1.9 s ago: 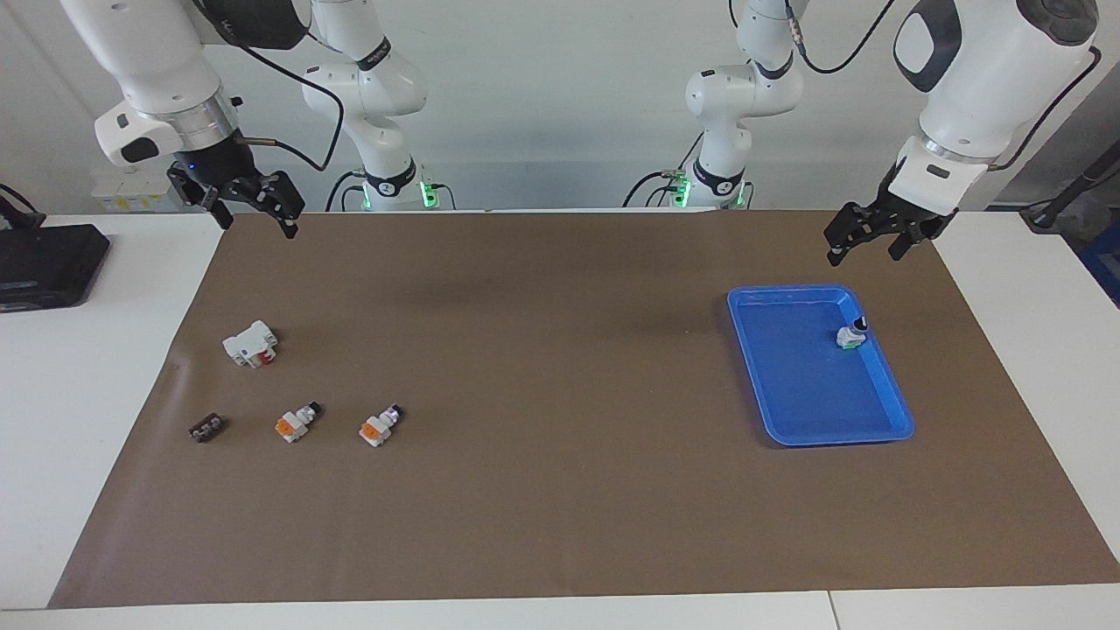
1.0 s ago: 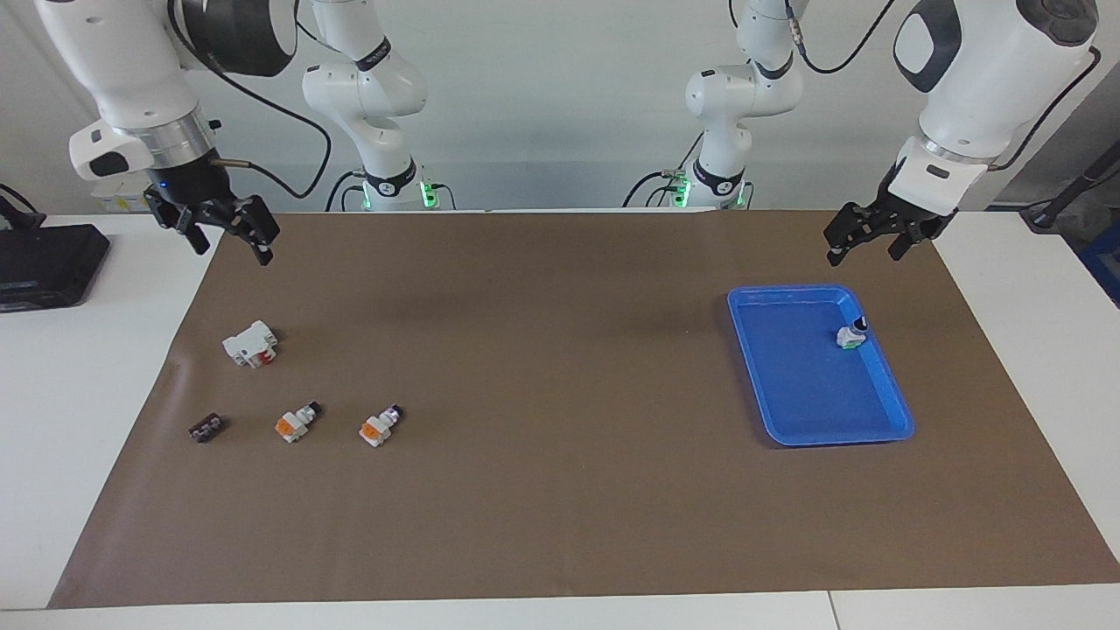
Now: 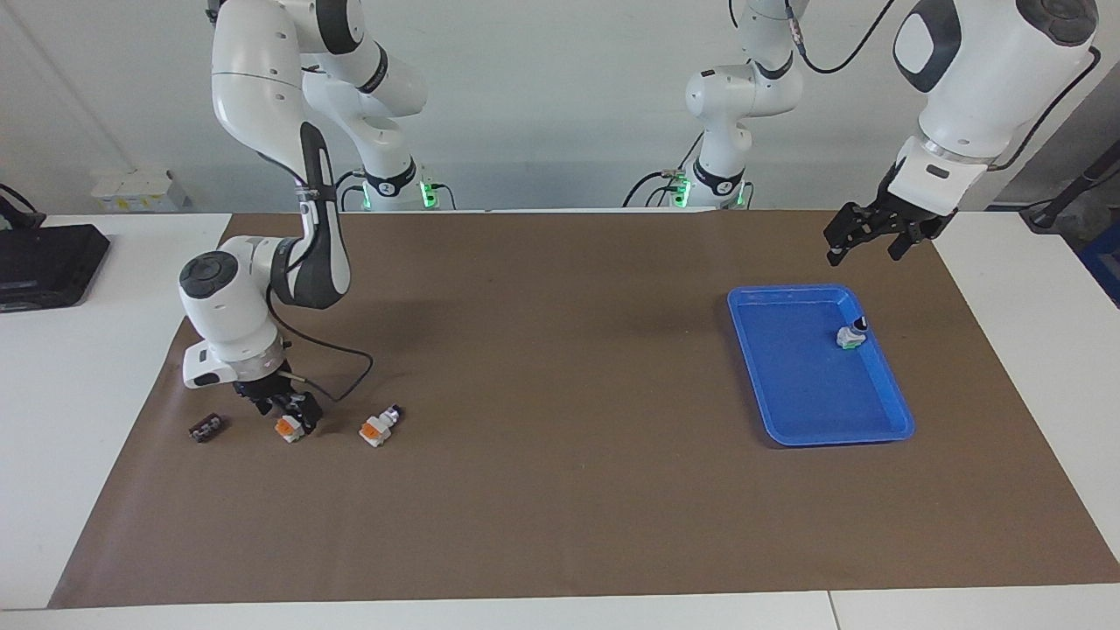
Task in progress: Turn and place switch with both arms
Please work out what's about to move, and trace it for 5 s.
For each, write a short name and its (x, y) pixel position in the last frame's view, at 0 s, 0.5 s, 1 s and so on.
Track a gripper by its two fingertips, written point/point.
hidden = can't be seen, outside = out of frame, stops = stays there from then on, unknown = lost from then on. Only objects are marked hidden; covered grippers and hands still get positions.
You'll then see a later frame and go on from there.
white and orange switch with black knob: (297, 422) (297, 422) (297, 417) (319, 398) (377, 334) (466, 270) (561, 252) (601, 248) (637, 229) stops
robot's left gripper: (835, 261)/(892, 255) (835, 261)/(892, 255) (835, 261)/(892, 255) (835, 261)/(892, 255) (835, 261)/(892, 255) (835, 261)/(892, 255) (834, 260)/(892, 255) (798, 252)/(855, 251) (745, 239)/(789, 247) (712, 222)/(738, 232) (689, 218)/(707, 219)
robot's right gripper: (269, 412)/(310, 430) (275, 415)/(309, 436) (285, 421)/(302, 432) (321, 405)/(330, 417) (382, 332)/(385, 349) (481, 246)/(483, 265) (585, 240)/(586, 259) (601, 246)/(604, 265) (638, 230)/(644, 246) stops

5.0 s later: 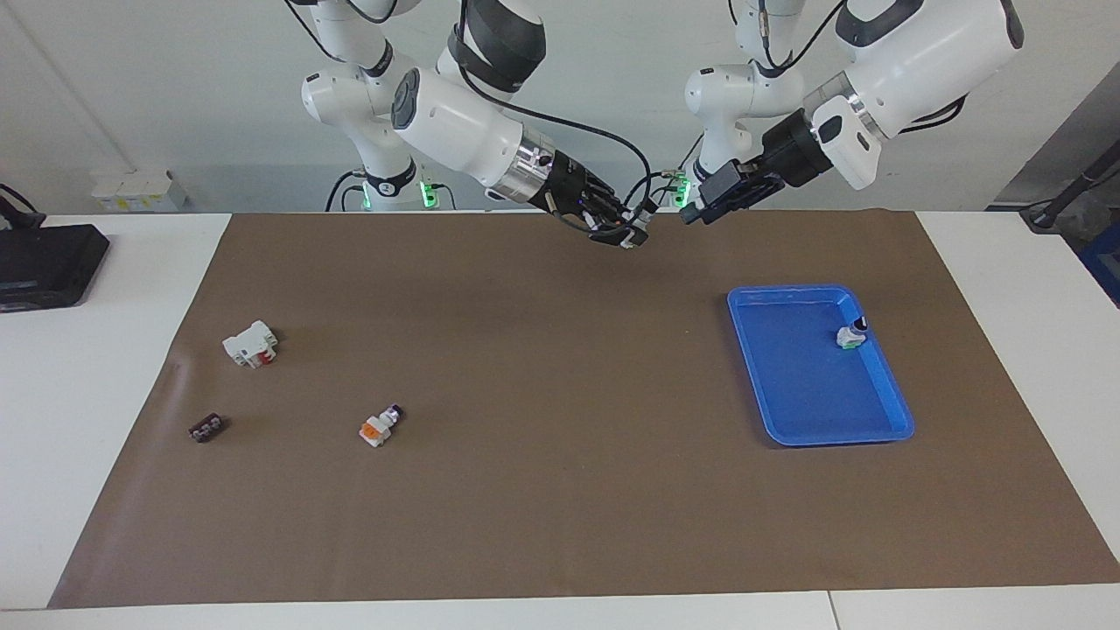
robot's left gripper: (687, 218)/(705, 219) (673, 195)/(687, 190) (655, 197)/(667, 186) (658, 216)/(665, 205) (663, 231)/(668, 221) (653, 228)/(657, 220) (654, 230)/(657, 222) (651, 230)/(655, 222) (649, 226)/(655, 218) (648, 226)/(654, 218) (638, 223)/(644, 216)

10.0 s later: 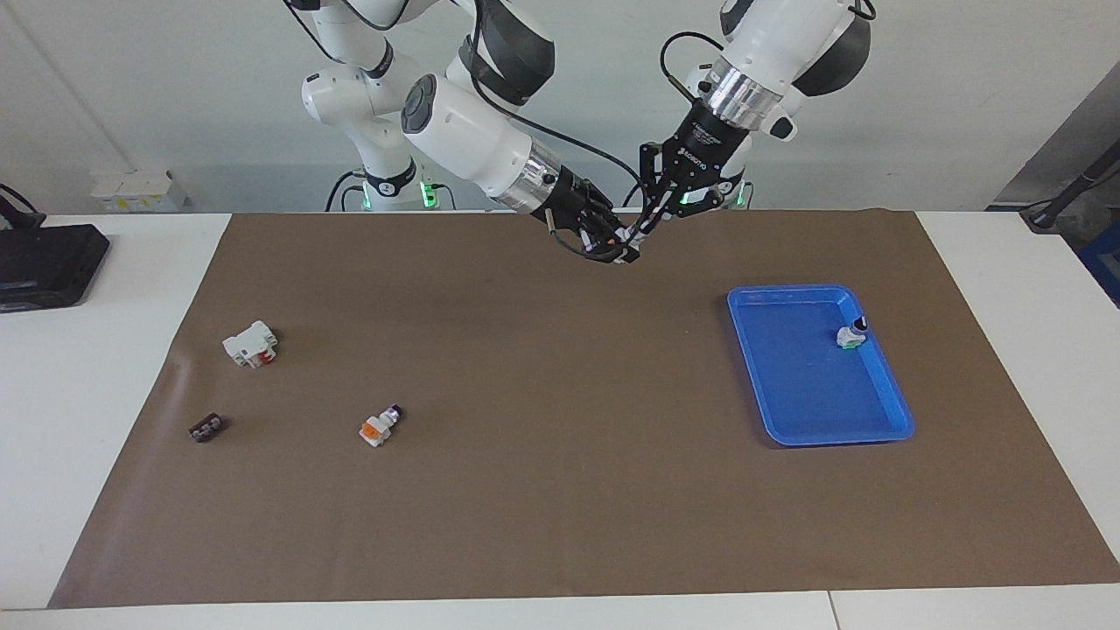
white and orange switch with black knob: (630, 241) (660, 264) (705, 283) (755, 304) (796, 321) (818, 337) (820, 342) (817, 340) (813, 338) (807, 345) (797, 368)
robot's left gripper: (649, 228)/(644, 223) (677, 247)/(671, 243) (722, 264)/(716, 260) (774, 288)/(769, 284) (823, 309)/(820, 305) (833, 327)/(833, 324) (835, 334)/(838, 331) (826, 330)/(830, 329) (821, 327)/(826, 327) (815, 330)/(820, 330) (828, 332)/(839, 333)
robot's right gripper: (630, 238)/(635, 257) (622, 214)/(632, 253) (607, 201)/(623, 239) (540, 188)/(575, 213) (442, 241)/(495, 252) (362, 269)/(423, 274) (309, 266)/(374, 270) (253, 237)/(320, 242) (243, 235)/(310, 239) (245, 223)/(311, 227) (231, 218)/(297, 218)

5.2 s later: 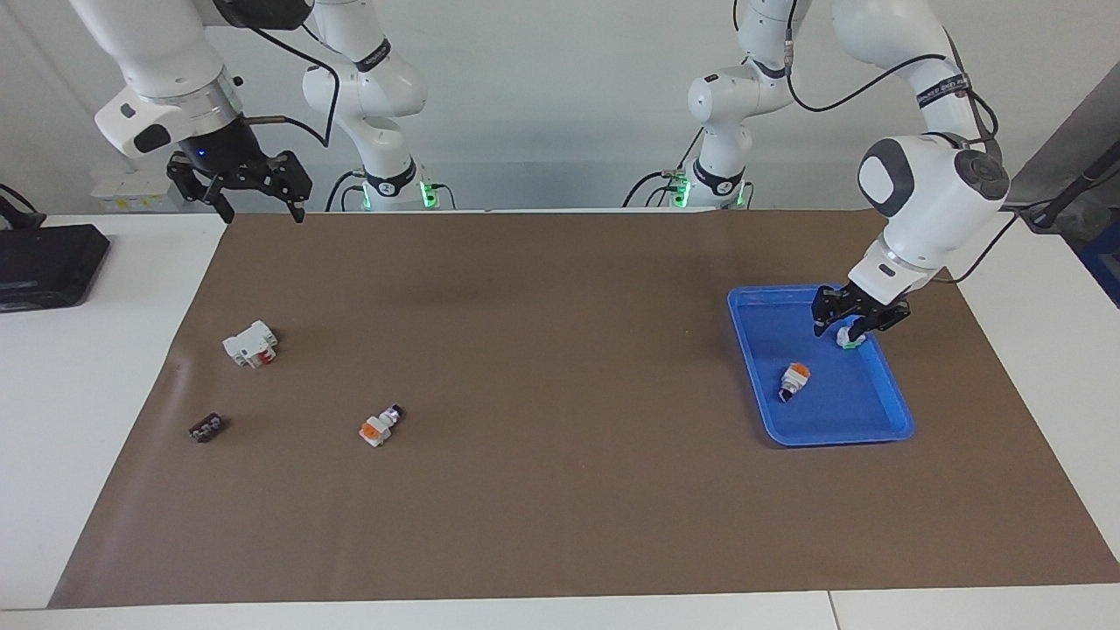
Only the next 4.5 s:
robot's left gripper: (819, 333)/(850, 337) (803, 317)/(846, 326) (759, 278)/(806, 286) (779, 246)/(836, 253) (797, 255)/(858, 259) (791, 266)/(853, 272) (795, 270)/(856, 273) (811, 277)/(871, 276) (821, 271)/(881, 270) (818, 269)/(878, 268)
robot's right gripper: (233, 218)/(298, 218) (236, 218)/(302, 217) (236, 219)/(301, 218) (234, 219)/(300, 218) (211, 217)/(277, 218) (205, 216)/(270, 218) (209, 217)/(274, 218) stops

